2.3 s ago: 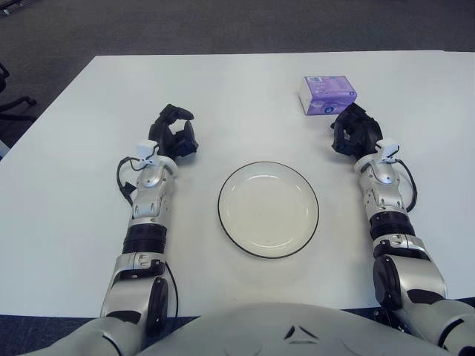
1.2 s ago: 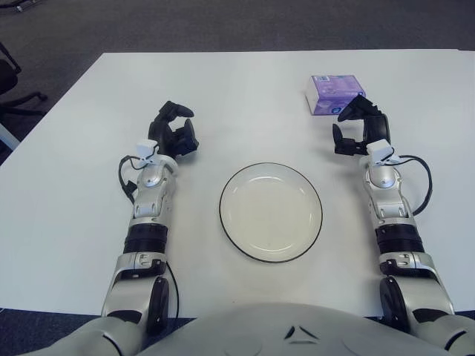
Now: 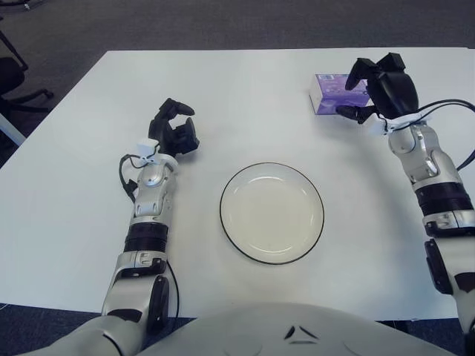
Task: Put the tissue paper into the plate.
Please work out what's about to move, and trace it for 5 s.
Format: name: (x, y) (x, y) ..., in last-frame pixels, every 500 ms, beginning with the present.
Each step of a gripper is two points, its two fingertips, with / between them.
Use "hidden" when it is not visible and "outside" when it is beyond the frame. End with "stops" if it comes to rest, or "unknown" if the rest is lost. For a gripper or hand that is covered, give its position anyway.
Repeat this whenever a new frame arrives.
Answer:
right gripper: (337, 109)/(347, 88) (336, 100)/(342, 67) (337, 96)/(335, 57) (334, 98)/(328, 60) (332, 101)/(327, 64) (332, 104)/(328, 68) (331, 108)/(330, 72) (331, 115)/(324, 79) (333, 124)/(320, 86) (340, 137)/(322, 96) (345, 144)/(325, 101)

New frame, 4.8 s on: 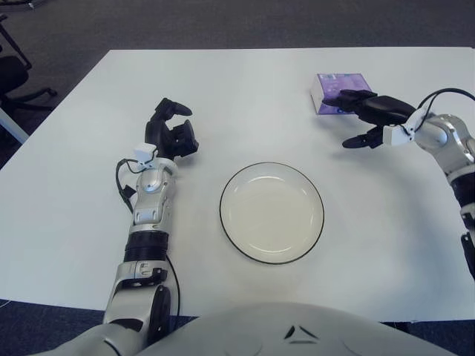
purple tissue pack: (338, 93) (338, 93) (338, 93) (338, 93) (338, 93) (338, 93) (336, 92) (336, 95) (337, 102) (338, 109) (340, 116)
right gripper: (343, 144)/(323, 101) (349, 145)/(329, 101) (353, 135)/(340, 92) (347, 128)/(339, 88) (339, 121)/(335, 85) (332, 114)/(332, 82) (329, 112)/(329, 82) (333, 113)/(329, 86) (340, 124)/(331, 94) (346, 134)/(333, 101) (351, 144)/(334, 108)

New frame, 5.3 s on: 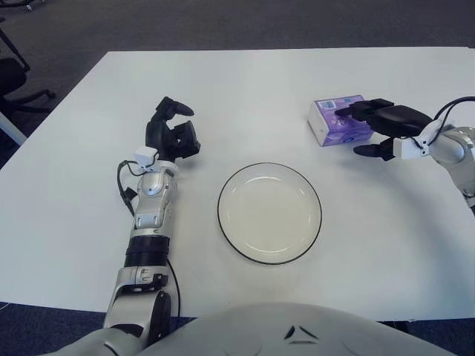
right gripper: (354, 150)/(335, 112) (357, 147)/(342, 106) (362, 137)/(352, 91) (366, 121)/(364, 75) (359, 114)/(360, 71) (348, 122)/(342, 79) (340, 129)/(328, 88) (336, 135)/(321, 97) (334, 136)/(319, 99) (332, 133)/(319, 99) (332, 132)/(322, 98)

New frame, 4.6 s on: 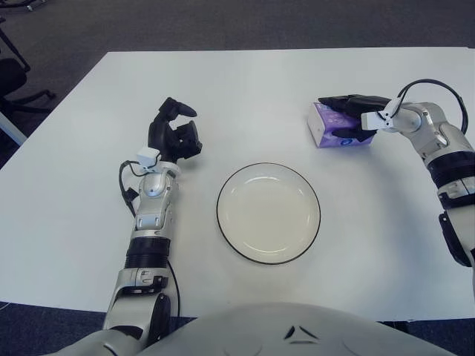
purple tissue pack: (341, 123) (343, 121) (345, 119) (346, 114) (339, 97) (312, 90) (291, 115) (275, 144) (272, 169) (275, 186) (276, 188)
right gripper: (332, 133)/(318, 99) (332, 132)/(323, 98) (332, 132)/(327, 97) (331, 129)/(330, 91) (325, 118)/(323, 72) (302, 117)/(291, 64) (293, 142)/(266, 92) (288, 171)/(247, 127) (295, 191)/(244, 158) (303, 205)/(247, 177) (304, 207)/(247, 179)

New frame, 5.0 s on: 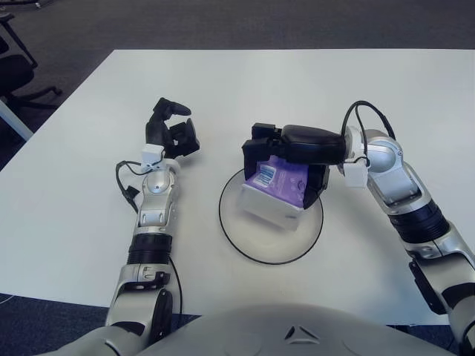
purple tissue pack: (276, 188) (269, 202) (270, 205) (269, 205) (270, 205) (269, 205) (266, 205) stops
right gripper: (304, 207)/(247, 179) (299, 216)/(230, 179) (303, 216)/(224, 160) (305, 214)/(224, 153) (316, 168)/(264, 98) (315, 130)/(295, 62) (309, 115)/(306, 59) (326, 109)/(322, 74) (343, 104)/(338, 90) (349, 108)/(337, 114) (351, 113)/(340, 122)

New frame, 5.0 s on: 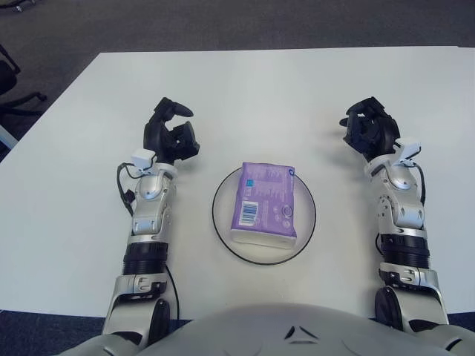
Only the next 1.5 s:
left gripper: (189, 122)/(192, 114) (190, 124)/(195, 118) (194, 128)/(198, 122) (197, 129)/(202, 125)
right gripper: (351, 113)/(340, 122) (346, 120)/(338, 129) (340, 124)/(334, 134) (339, 125)/(333, 133)

